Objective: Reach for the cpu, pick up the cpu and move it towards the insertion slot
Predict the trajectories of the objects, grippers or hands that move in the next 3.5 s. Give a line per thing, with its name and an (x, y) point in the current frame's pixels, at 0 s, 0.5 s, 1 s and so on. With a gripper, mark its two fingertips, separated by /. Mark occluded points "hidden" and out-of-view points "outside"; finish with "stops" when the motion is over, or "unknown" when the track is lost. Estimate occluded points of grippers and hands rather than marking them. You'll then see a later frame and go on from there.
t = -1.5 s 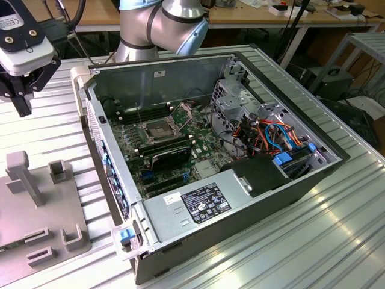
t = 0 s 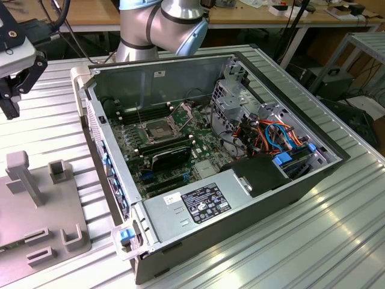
gripper: (17, 118)/(17, 118) (14, 119)/(13, 119) (9, 121)/(9, 121) (3, 122)/(2, 123) outside outside stops

